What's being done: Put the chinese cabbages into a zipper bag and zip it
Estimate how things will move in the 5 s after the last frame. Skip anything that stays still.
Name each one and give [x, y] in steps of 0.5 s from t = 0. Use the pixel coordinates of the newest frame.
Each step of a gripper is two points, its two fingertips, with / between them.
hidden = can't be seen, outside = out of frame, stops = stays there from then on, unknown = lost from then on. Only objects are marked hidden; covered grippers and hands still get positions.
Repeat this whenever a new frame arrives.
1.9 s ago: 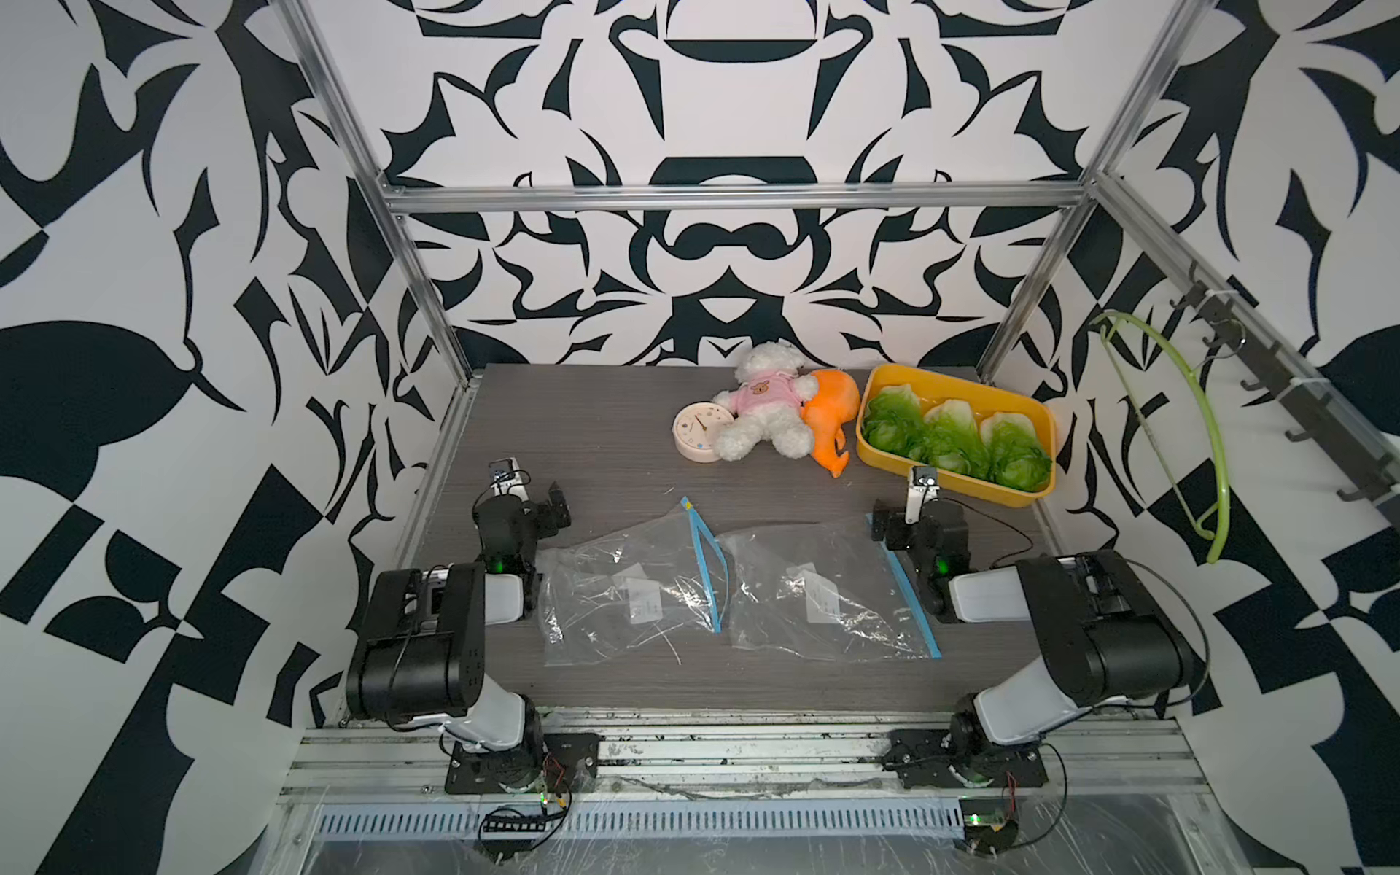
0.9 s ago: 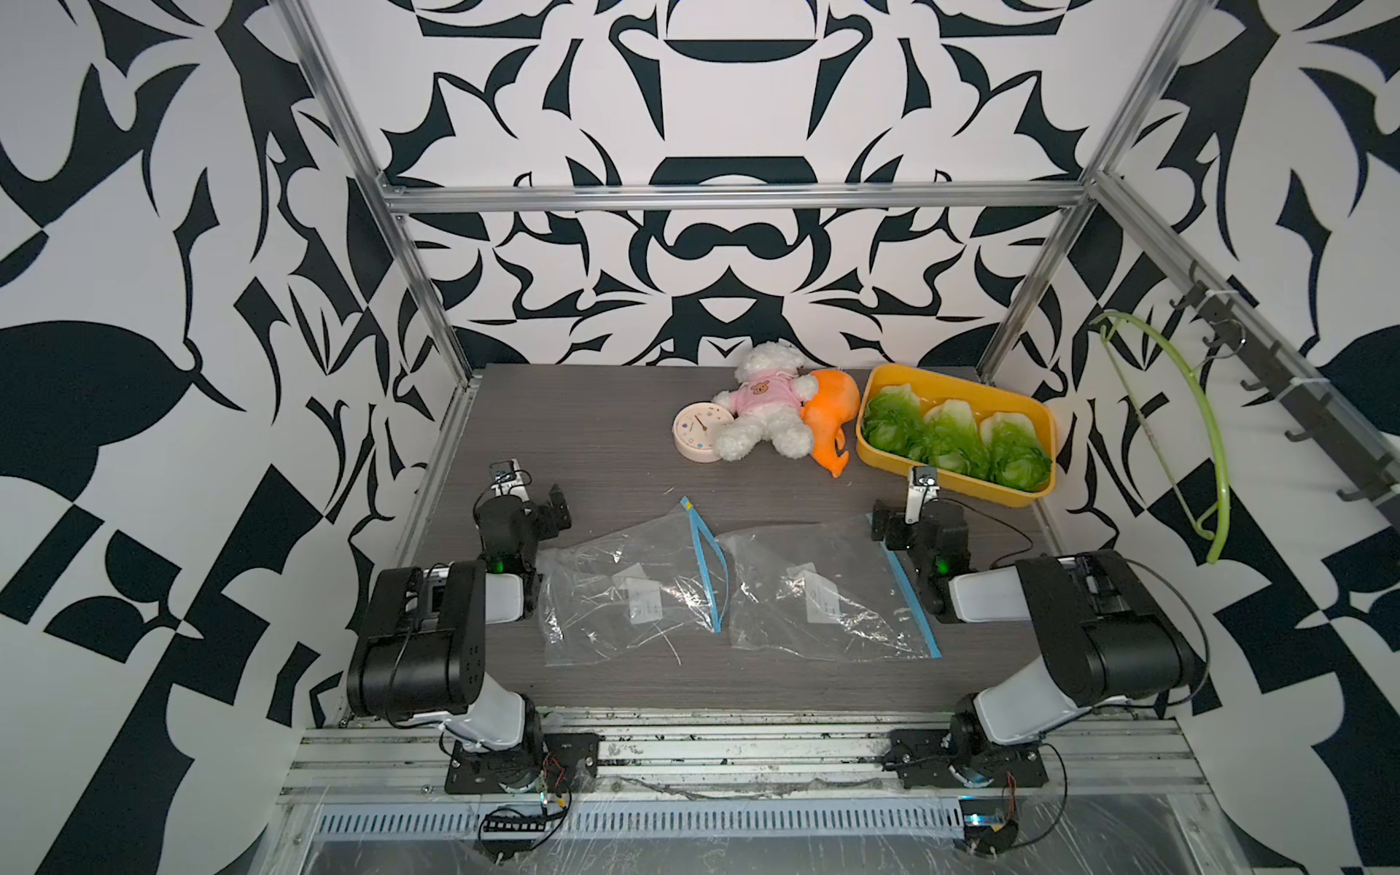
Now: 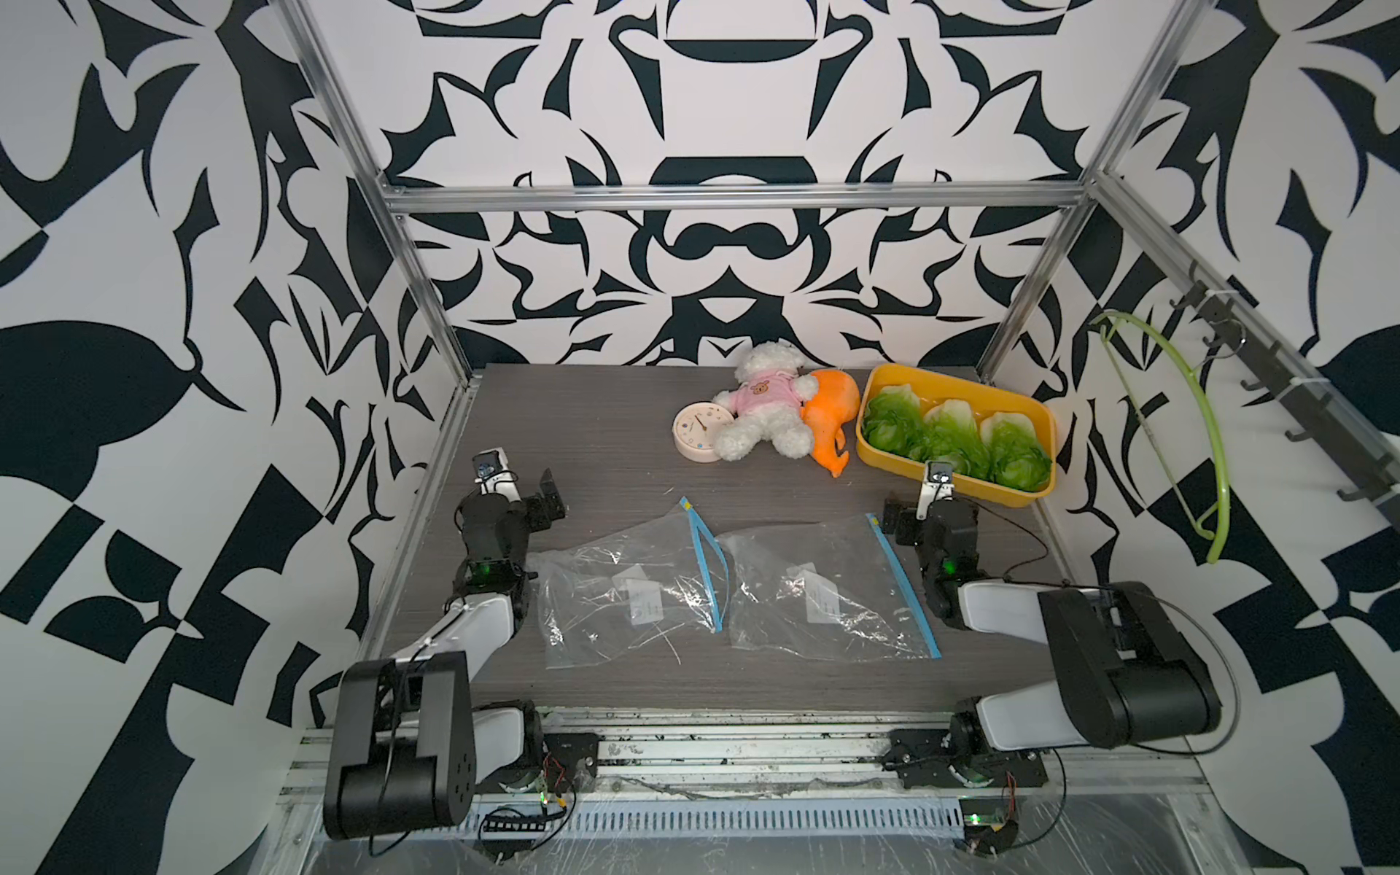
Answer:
yellow tray: [956, 433] [956, 433] [956, 433] [956, 433] [956, 433] [954, 433] [947, 434] [937, 435] [878, 428] [836, 429] [836, 429]
chinese cabbage: [892, 420] [892, 420] [892, 420] [892, 420] [892, 420] [892, 420] [887, 421] [878, 423] [821, 430] [779, 435] [777, 435]
chinese cabbage: [949, 437] [949, 437] [949, 437] [949, 437] [949, 437] [947, 437] [940, 440] [930, 441] [874, 434] [833, 435] [833, 435]
chinese cabbage: [1015, 451] [1015, 451] [1015, 451] [1015, 451] [1015, 451] [1013, 448] [1006, 452] [996, 454] [936, 432] [888, 429] [888, 429]
white teddy bear in pink shirt: [766, 402] [766, 402] [766, 402] [766, 402] [766, 402] [766, 402] [764, 402] [759, 403] [694, 406] [645, 413] [645, 413]
orange plush toy: [829, 416] [829, 416] [829, 416] [829, 416] [829, 416] [829, 416] [827, 416] [820, 416] [755, 421] [704, 431] [704, 431]
round beige clock: [702, 431] [702, 431] [702, 431] [702, 431] [702, 431] [702, 431] [702, 431] [698, 431] [632, 435] [580, 437] [580, 437]
robot's left gripper: [491, 484]/[547, 472] [485, 464]/[540, 446] [491, 494]/[534, 461] [559, 500]/[601, 472] [607, 496]/[653, 473] [619, 489]/[664, 467] [612, 489]/[658, 466] [592, 493]/[640, 468] [566, 500]/[617, 472] stops
robot's right gripper: [893, 493]/[948, 498] [905, 455]/[962, 467] [886, 489]/[929, 505] [874, 455]/[916, 467] [861, 434]/[893, 443] [852, 435]/[873, 440] [848, 433]/[857, 434] [835, 435]/[840, 435] [784, 446]/[787, 446] [741, 463]/[751, 460] [746, 458]/[774, 450]

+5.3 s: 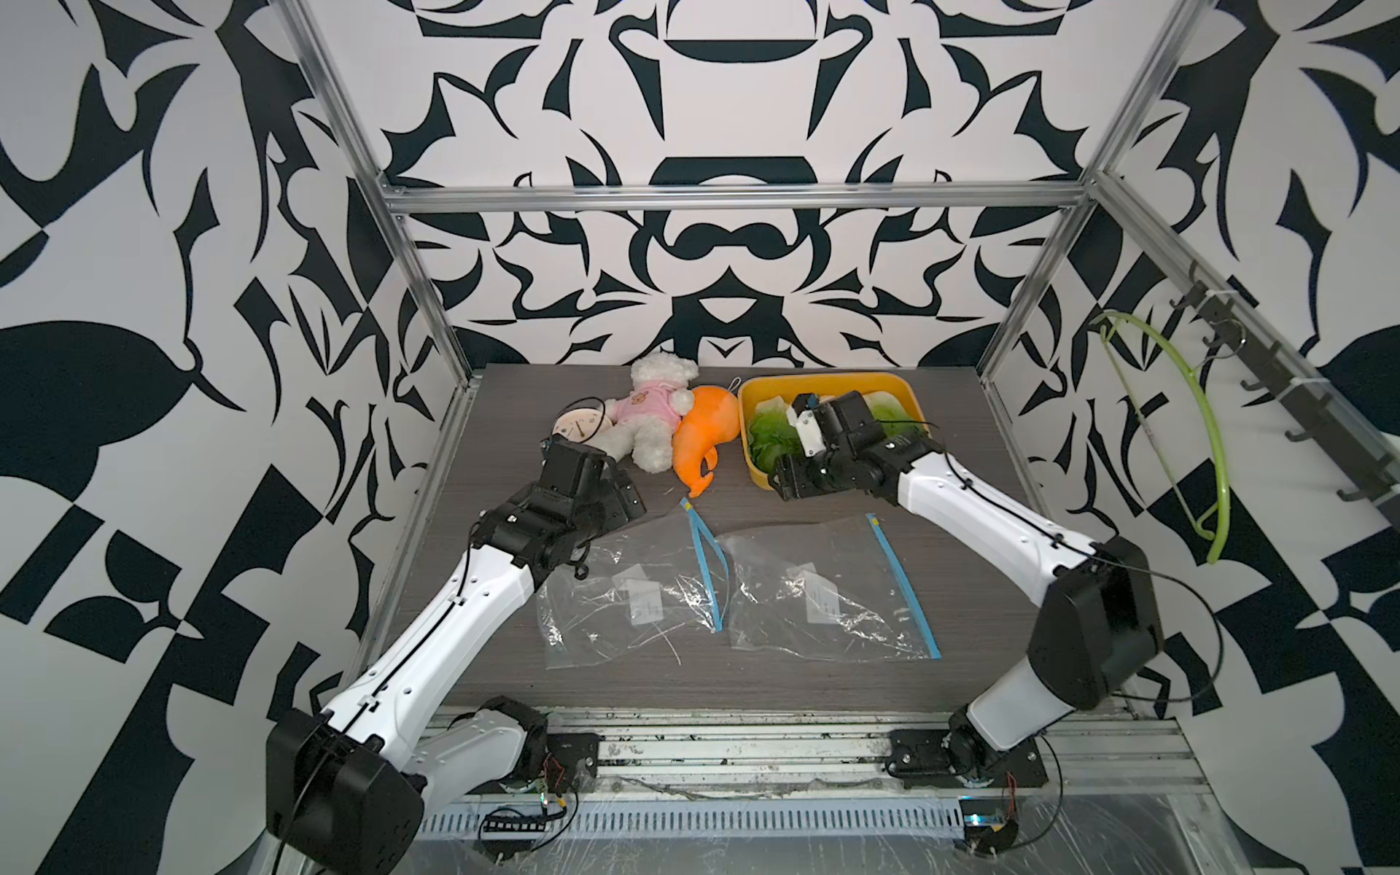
clear zipper bag: [632, 588] [632, 588] [632, 588] [632, 588] [632, 588] [630, 588] [614, 586] [607, 576] [617, 561] [624, 535] [627, 539]
clear zipper bag: [825, 588] [825, 588] [831, 588] [849, 587] [871, 584] stops
robot's left gripper: [583, 517]/[636, 492] [607, 542]/[664, 520] [616, 553]/[671, 532] [643, 565]/[697, 553] [671, 541]/[715, 538] [679, 539]/[699, 540] [673, 541]/[675, 541] [657, 525]/[657, 525] [666, 523]/[666, 523] [657, 489]/[658, 489] [669, 505]/[669, 505]
robot's right gripper: [766, 476]/[799, 471] [755, 538]/[795, 534] [722, 574]/[765, 567] [763, 568]/[811, 561] [771, 558]/[818, 552] [778, 547]/[824, 544] [765, 549]/[806, 548] [720, 537]/[752, 537] [681, 531]/[706, 531] [713, 547]/[730, 545] [695, 529]/[722, 525]

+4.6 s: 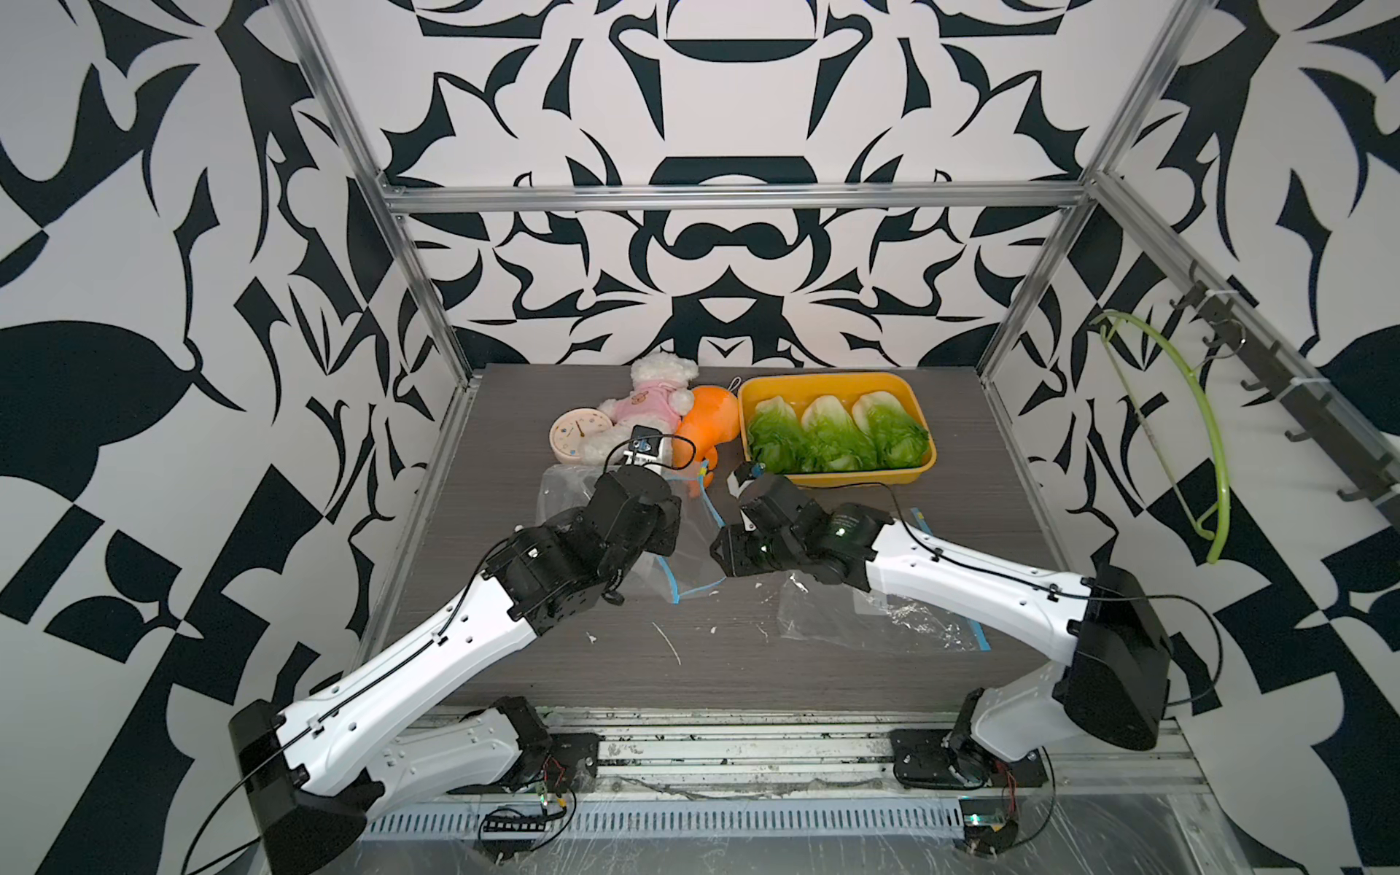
robot's left gripper: [662, 491]/[662, 491] [670, 509]/[670, 509] [673, 508]/[673, 508] [657, 518]/[689, 520] [668, 544]/[708, 544] [662, 537]/[677, 536] [628, 506]/[629, 506] [640, 504]/[640, 504] [652, 507]/[652, 507] [662, 505]/[662, 505] [663, 505]/[663, 505]
robot's right gripper: [707, 547]/[727, 545] [698, 528]/[720, 525] [695, 542]/[701, 541] [688, 534]/[688, 534] [692, 539]/[692, 539] [692, 534]/[692, 534] [706, 538]/[708, 538] [697, 534]/[710, 534] [711, 503]/[737, 504] [756, 442]/[783, 462] [744, 438]/[768, 463]

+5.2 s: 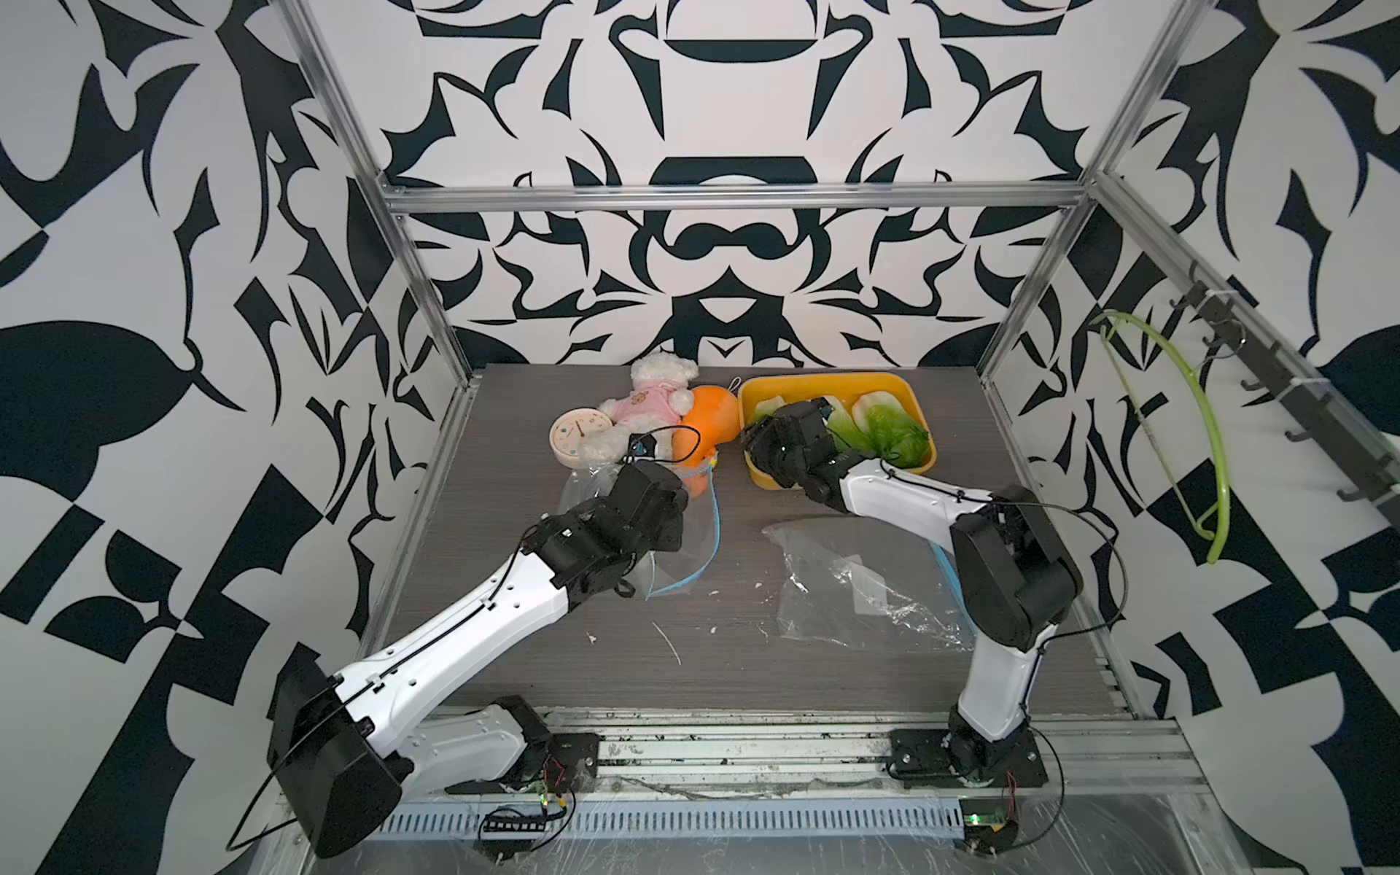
chinese cabbage: [777, 435] [777, 435] [777, 430] [778, 418] [792, 403] [799, 440] [807, 476] [773, 521] [757, 551] [745, 560] [734, 555]
clear zipper bag: [639, 521] [639, 521] [639, 521] [639, 521] [639, 523] [639, 532] [643, 531] [646, 528] [636, 517] [635, 502] [648, 494]
robot's left gripper: [662, 505]/[662, 505] [660, 506]/[660, 506] [660, 505]/[660, 505] [662, 506]/[662, 506] [663, 510]/[663, 510] [667, 518]/[667, 518] [676, 518]/[676, 518] [682, 515]/[682, 515] [688, 505]/[688, 505] [693, 504]/[693, 504] [701, 502]/[701, 502]
robot's right gripper: [743, 427]/[764, 451] [753, 418]/[765, 435] [767, 420]/[767, 421] [769, 412]/[769, 412] [789, 389]/[790, 389] [805, 436]/[805, 436] [818, 477]/[818, 477] [786, 523]/[786, 523] [772, 557]/[772, 557] [743, 560]/[744, 560] [741, 576]/[741, 575]

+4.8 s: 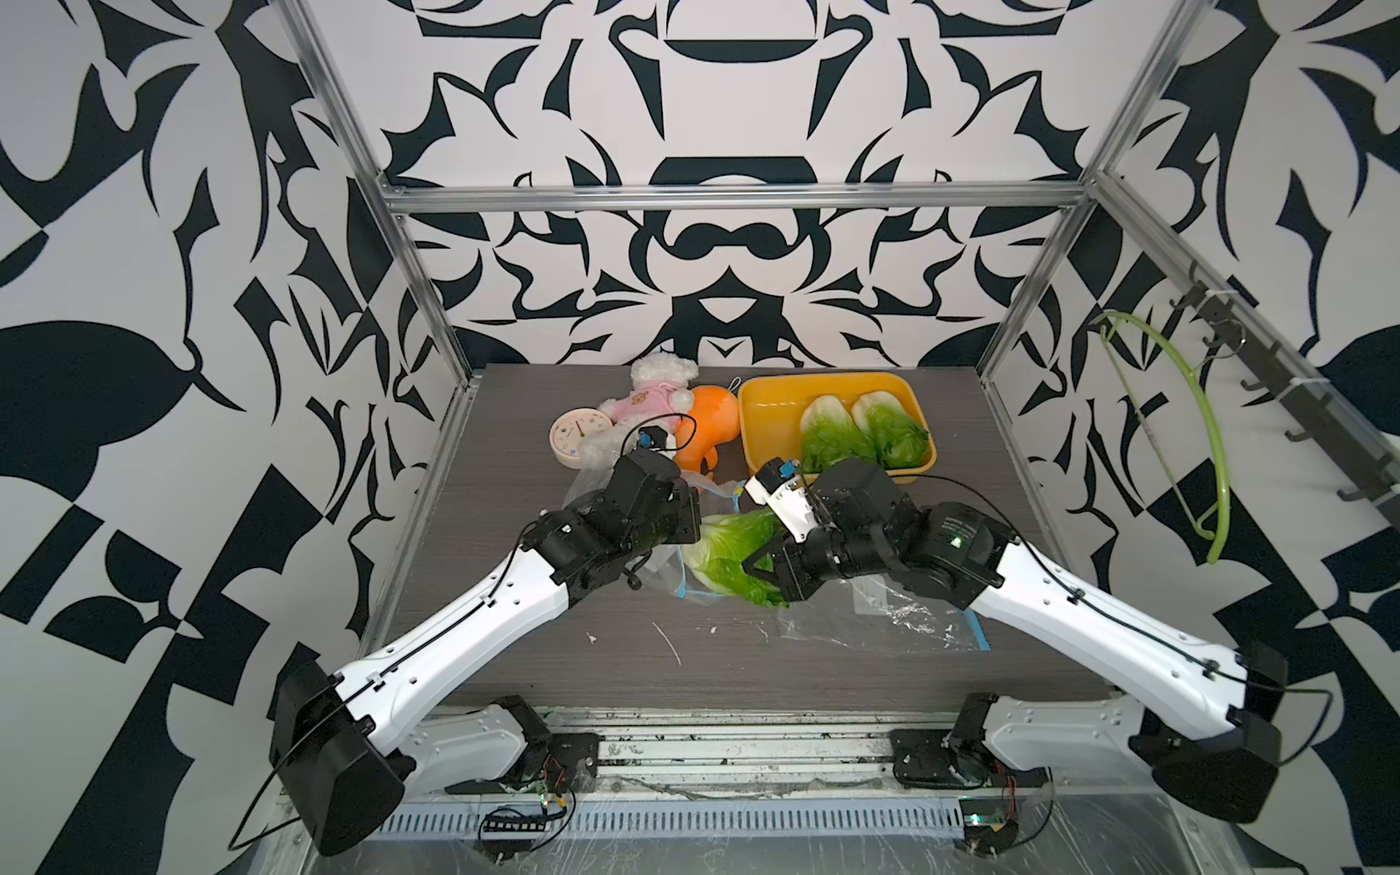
chinese cabbage: [737, 556] [730, 554] [721, 557] [714, 558] [710, 556] [704, 553] [697, 548] [701, 542] [707, 537] [713, 533] [717, 529]
clear zipper bag: [645, 497] [651, 491] [652, 488] [648, 484] [654, 483] [653, 479] [647, 471] [663, 475] [666, 478] stops
robot's left gripper: [693, 502]/[693, 502] [709, 499]/[709, 499] [714, 495]/[714, 495] [712, 492]/[712, 492] [719, 491]/[719, 491] [719, 491]/[719, 491] [711, 489]/[711, 489] [713, 481]/[713, 481] [712, 477]/[712, 477] stops
robot's right gripper: [740, 565]/[741, 564] [732, 561]/[732, 561] [724, 571]/[724, 571] [716, 565]/[717, 565] [708, 557]/[708, 557] [704, 556]/[704, 556] [686, 552]/[686, 552] [682, 553]/[692, 547] [681, 553]/[697, 542] [685, 552]/[707, 537] [697, 545]/[721, 529]

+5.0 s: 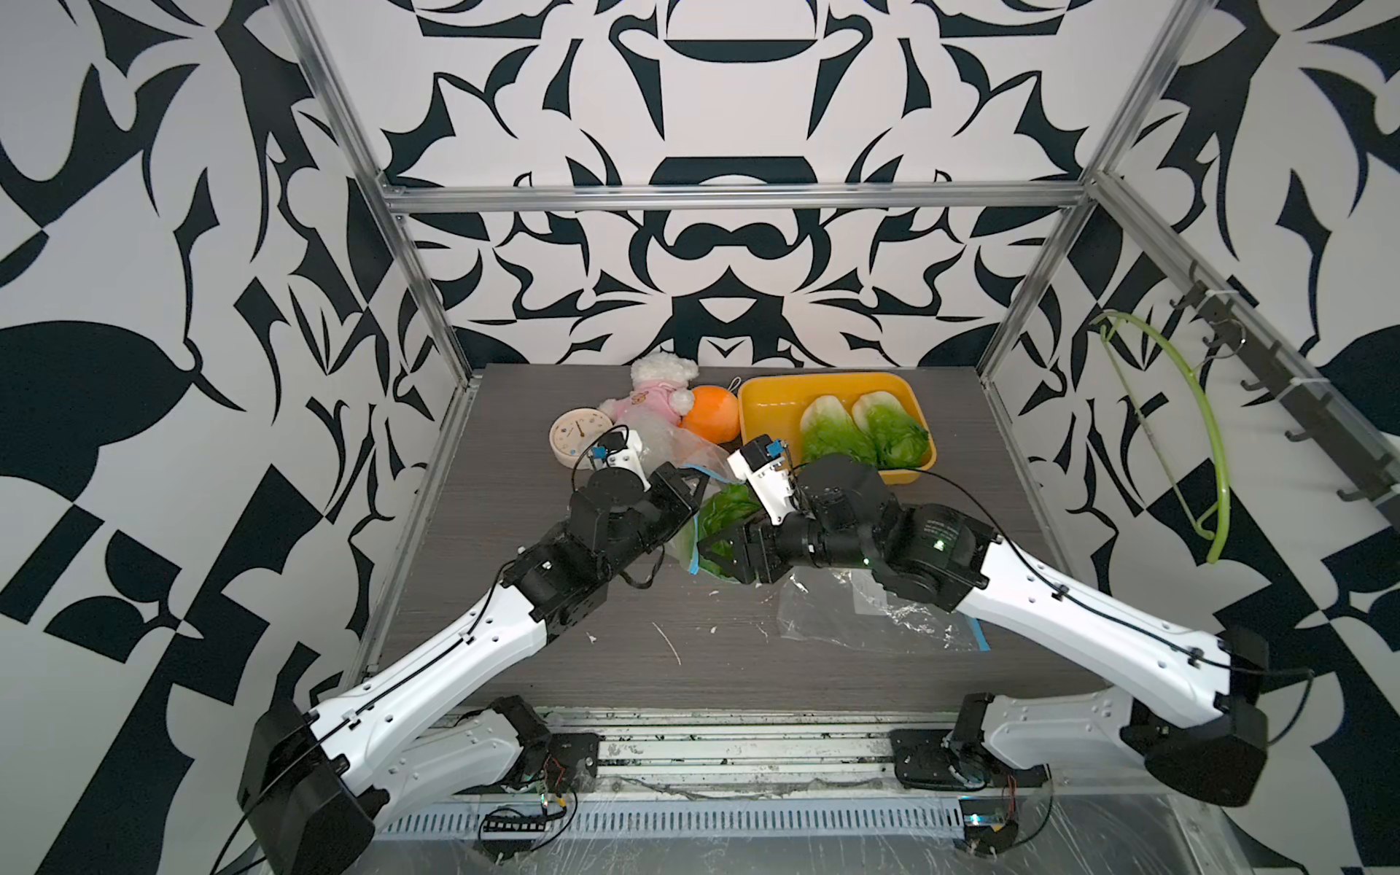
chinese cabbage: [717, 529] [720, 532] [720, 532] [721, 530] [722, 528] [722, 521] [722, 517] [727, 509] stops
clear zipper bag: [672, 483] [674, 486] [674, 486] [674, 484] [673, 482] [665, 472] [659, 467] [651, 457] [675, 472] [707, 494] [717, 493]
robot's right gripper: [697, 545]/[721, 529] [771, 531]/[801, 521] [809, 570]/[837, 567] [755, 588]/[773, 589] [747, 572]/[758, 576] [742, 565]/[749, 569] [739, 553]/[743, 559] [737, 545]/[739, 548] [742, 541]/[742, 541] [758, 519]/[758, 520] [759, 496]/[759, 497]

